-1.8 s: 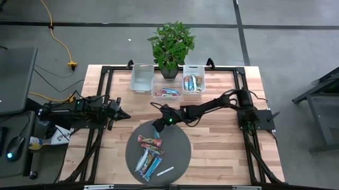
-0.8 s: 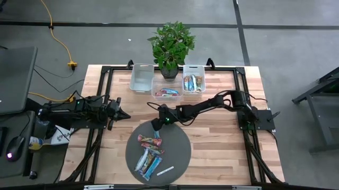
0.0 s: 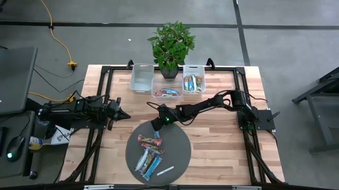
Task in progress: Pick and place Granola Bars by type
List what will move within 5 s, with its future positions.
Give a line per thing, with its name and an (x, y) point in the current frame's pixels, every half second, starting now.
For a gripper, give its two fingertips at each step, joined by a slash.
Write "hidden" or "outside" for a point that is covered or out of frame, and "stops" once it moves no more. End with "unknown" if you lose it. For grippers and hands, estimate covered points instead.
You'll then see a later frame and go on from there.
light blue granola bar: (157, 134) (157, 133) (154, 130) (150, 132) (153, 127) (157, 121) (162, 112) (168, 103) (173, 93) hidden (200, 85)
robot's right gripper: (153, 123)/(156, 121) (154, 122)/(155, 122) (151, 121)/(151, 121) (145, 125)/(145, 125) (152, 114)/(152, 114) (155, 110)/(155, 110) (154, 116)/(154, 116) (171, 114)/(171, 114) (182, 94)/(182, 94) (192, 85)/(192, 85) (202, 76)/(202, 76)

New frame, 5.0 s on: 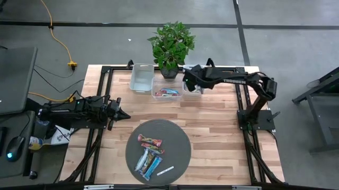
light blue granola bar: (199, 85) (210, 83) (204, 81) (199, 81) (195, 82) stops
robot's right gripper: (202, 77)/(202, 77) (211, 75)/(211, 75) (204, 74)/(204, 74) (198, 75)/(198, 75) (197, 74)/(199, 74) (196, 74)/(198, 74) (194, 110)/(194, 107) (184, 136)/(184, 131) (168, 148)/(166, 144) (161, 137)/(160, 133) (156, 139)/(156, 132)

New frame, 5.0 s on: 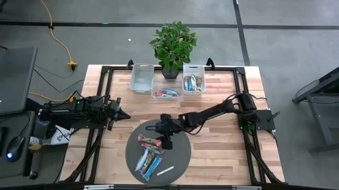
red and green granola bar: (149, 140) (149, 140) (149, 140) (150, 141) (150, 142) (151, 131) (151, 118) (157, 115) (162, 112) (167, 107) (166, 96)
robot's right gripper: (156, 139)/(156, 132) (152, 142)/(153, 134) (153, 144)/(154, 136) (154, 144)/(155, 137) (156, 144)/(157, 141) (155, 138)/(155, 135) (155, 122)/(156, 119) (161, 116)/(161, 113) (169, 117)/(169, 114) (175, 108)/(175, 105) (174, 97)/(174, 94)

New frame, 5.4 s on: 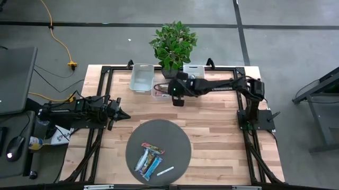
red and green granola bar: (167, 89) (167, 88) (166, 89) (166, 91) (166, 92) hidden hidden (168, 97) stops
robot's right gripper: (174, 90)/(174, 88) (173, 89)/(173, 87) (171, 91)/(171, 89) (171, 91)/(171, 88) (170, 94)/(171, 89) (168, 101)/(169, 95) (159, 108)/(160, 101) (151, 124)/(151, 117) (154, 143)/(154, 135) (155, 150)/(156, 142) (157, 152)/(157, 145)

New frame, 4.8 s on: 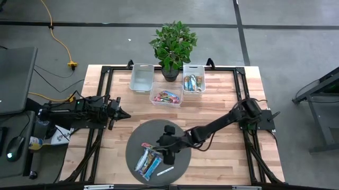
pink and green granola bar: (153, 148) (153, 148) (153, 148) (153, 148) (153, 148) (153, 148) (152, 144) (158, 127) (164, 110) (168, 96) (167, 94)
robot's right gripper: (156, 151)/(156, 143) (157, 153)/(158, 145) (157, 154)/(158, 146) (158, 154)/(158, 146) (158, 154)/(158, 147) (157, 153)/(158, 150) (155, 149)/(155, 147) (153, 131)/(154, 128) (166, 112)/(166, 110) (174, 98)/(174, 96) (173, 96)/(173, 94)

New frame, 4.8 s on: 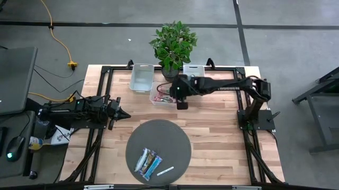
robot's right gripper: (174, 95)/(174, 93) (170, 97)/(169, 95) (167, 97)/(167, 95) (167, 98)/(167, 95) (166, 98)/(167, 93) (169, 103)/(170, 99) (173, 116)/(173, 116) (179, 111)/(179, 111) (202, 104)/(202, 104) (213, 103)/(213, 103) (215, 105)/(215, 105)

